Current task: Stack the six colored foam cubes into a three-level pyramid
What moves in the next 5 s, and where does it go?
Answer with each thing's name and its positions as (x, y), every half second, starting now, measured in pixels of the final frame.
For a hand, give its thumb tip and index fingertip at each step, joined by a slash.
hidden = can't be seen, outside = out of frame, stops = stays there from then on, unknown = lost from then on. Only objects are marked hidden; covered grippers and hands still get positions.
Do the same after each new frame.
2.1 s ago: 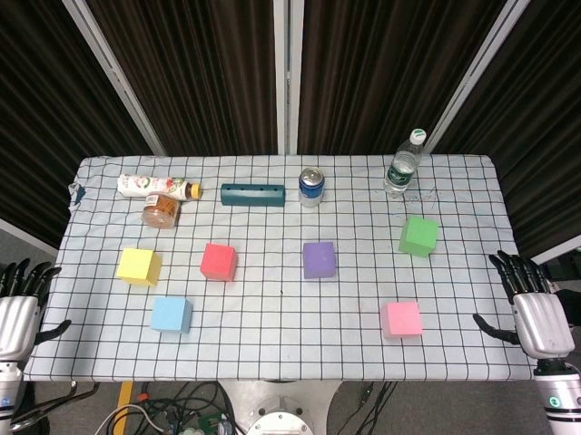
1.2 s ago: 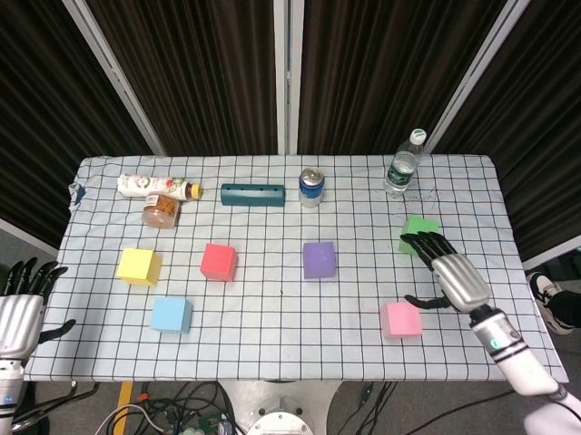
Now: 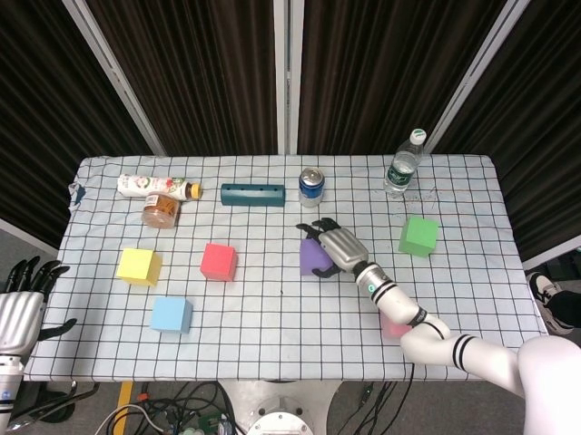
purple foam cube: (316, 257) (299, 255) stops
red foam cube: (219, 262) (219, 262) (219, 262) (219, 262) (219, 262) (220, 262) (233, 255) (250, 255) (259, 254) (261, 254) (265, 255)
left robot hand: (75, 321)/(69, 267) (76, 320)/(70, 267) (84, 310)/(82, 257) (134, 284)/(145, 234) (190, 279)/(212, 237) (206, 277)/(224, 240) (224, 270)/(234, 235) (241, 270)/(250, 236) (250, 269)/(260, 235) (253, 269)/(263, 235) (257, 270)/(267, 236)
right robot hand: (313, 271)/(297, 226) (295, 268)/(280, 222) (292, 274)/(277, 227) (355, 263)/(346, 208) (403, 270)/(399, 211) (411, 274)/(408, 216) (416, 275)/(414, 217) (421, 277)/(422, 218) (426, 277)/(429, 219) stops

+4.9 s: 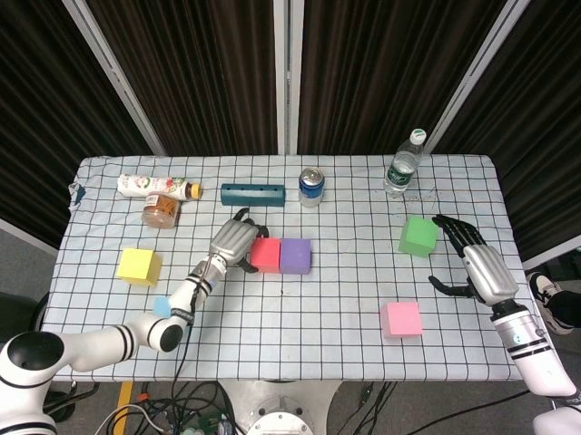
yellow foam cube: (139, 267) (139, 267) (139, 267) (139, 267) (139, 267) (139, 267) (142, 266) (165, 257) (211, 248) (216, 253) (218, 255)
left robot hand: (257, 270)/(267, 237) (258, 269)/(268, 236) (256, 273)/(273, 233) (240, 259)/(256, 209) (169, 265)/(181, 213) (137, 285)/(150, 234) (143, 284)/(153, 242) (164, 273)/(172, 239) (207, 264)/(218, 228) (209, 270)/(225, 228) (212, 271)/(224, 234)
right robot hand: (429, 277)/(432, 218) (431, 277)/(434, 219) (431, 278)/(434, 219) (433, 279)/(435, 221) (439, 282)/(443, 223) (438, 285)/(442, 226) (438, 286)/(442, 227) (443, 286)/(449, 227) (446, 285)/(453, 226) stops

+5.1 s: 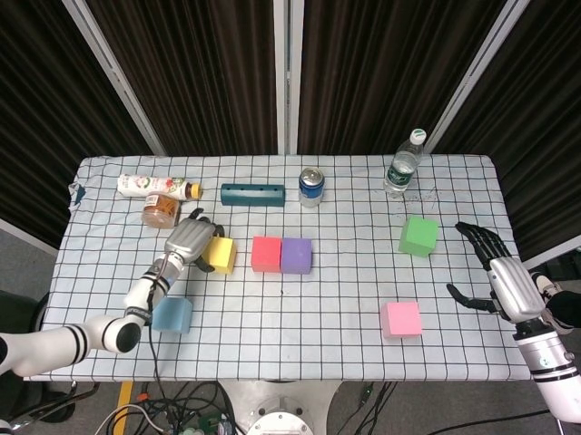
yellow foam cube: (218, 255) (228, 252) (234, 252) stops
left robot hand: (212, 270)/(222, 236) (222, 266)/(230, 232) (231, 266)/(236, 232) (234, 267)/(240, 232) (235, 267)/(241, 233) (236, 268)/(244, 233) (238, 269)/(249, 231) (234, 265)/(248, 216) (197, 252)/(204, 199) (160, 294)/(169, 245) (160, 330)/(176, 280)

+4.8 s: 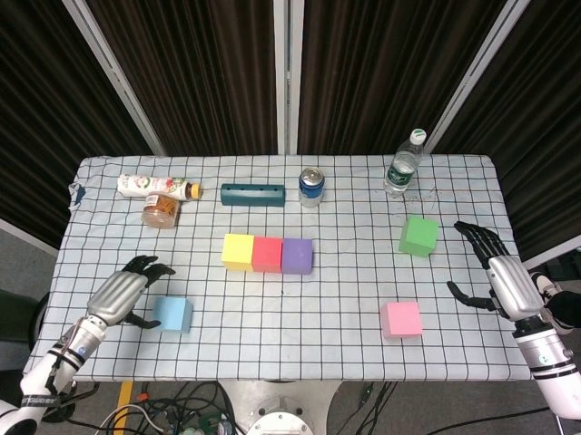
light blue foam cube: (172, 314) (172, 314) (172, 308) (195, 273) (236, 245) (250, 239) (254, 243) stops
left robot hand: (160, 323)/(174, 273) (160, 341)/(178, 291) (166, 328)/(177, 288) (191, 292)/(199, 253) (229, 262)/(242, 225) (243, 255)/(255, 218) (248, 258)/(260, 222) (250, 259)/(263, 223) (251, 261)/(264, 223) (244, 260)/(262, 212) (218, 251)/(231, 195)
right robot hand: (448, 283)/(455, 226) (449, 282)/(457, 225) (450, 282)/(457, 225) (452, 283)/(460, 225) (456, 284)/(465, 226) (458, 284)/(467, 227) (459, 283)/(469, 226) (459, 282)/(469, 224) (460, 281)/(470, 224) (459, 283)/(468, 226) (450, 295)/(450, 239)

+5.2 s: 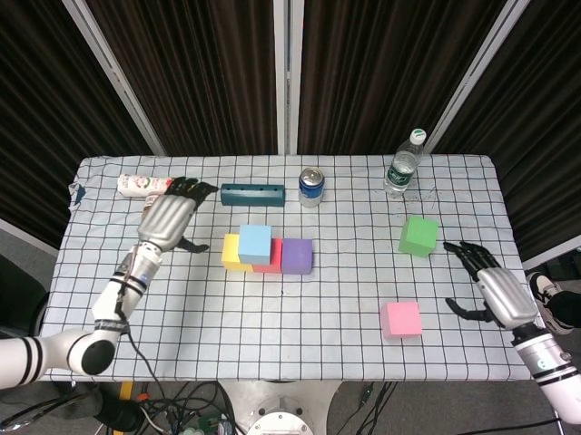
pink foam cube: (400, 320) (400, 320) (399, 316) (386, 299) (360, 271) (330, 247) (306, 241) (296, 241) (290, 243) stops
left robot hand: (208, 247)/(218, 188) (178, 260)/(182, 203) (169, 269)/(171, 212) (164, 275)/(168, 218) (163, 277)/(168, 220) (163, 278)/(169, 221) (164, 280)/(170, 223) stops
right robot hand: (446, 299)/(443, 244) (427, 339)/(407, 278) (410, 335)/(392, 285) (393, 316)/(379, 279) (367, 286)/(352, 249) (337, 260)/(321, 223) (312, 254)/(297, 214) (302, 256)/(287, 208) (296, 257)/(281, 209) stops

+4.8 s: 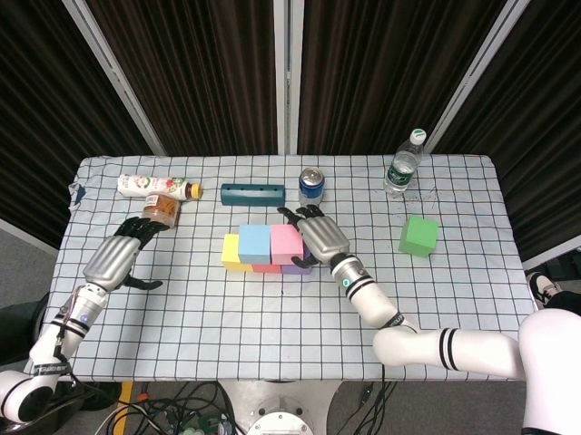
left robot hand: (162, 283)/(169, 227) (161, 283)/(168, 227) (161, 283)/(167, 227) (161, 283)/(167, 226) (160, 282)/(166, 226) (159, 282)/(165, 226) (159, 283)/(164, 226) (159, 281)/(164, 225) (149, 277)/(153, 221) (146, 280)/(149, 225) (147, 284)/(151, 228)
right robot hand: (292, 258)/(278, 209) (292, 259)/(278, 210) (294, 260)/(281, 211) (297, 261)/(284, 211) (294, 260)/(283, 209) (292, 259)/(283, 208) (292, 259)/(283, 209) (293, 261)/(282, 212) (348, 250)/(340, 196) (409, 259)/(414, 199) (423, 256)/(433, 198)

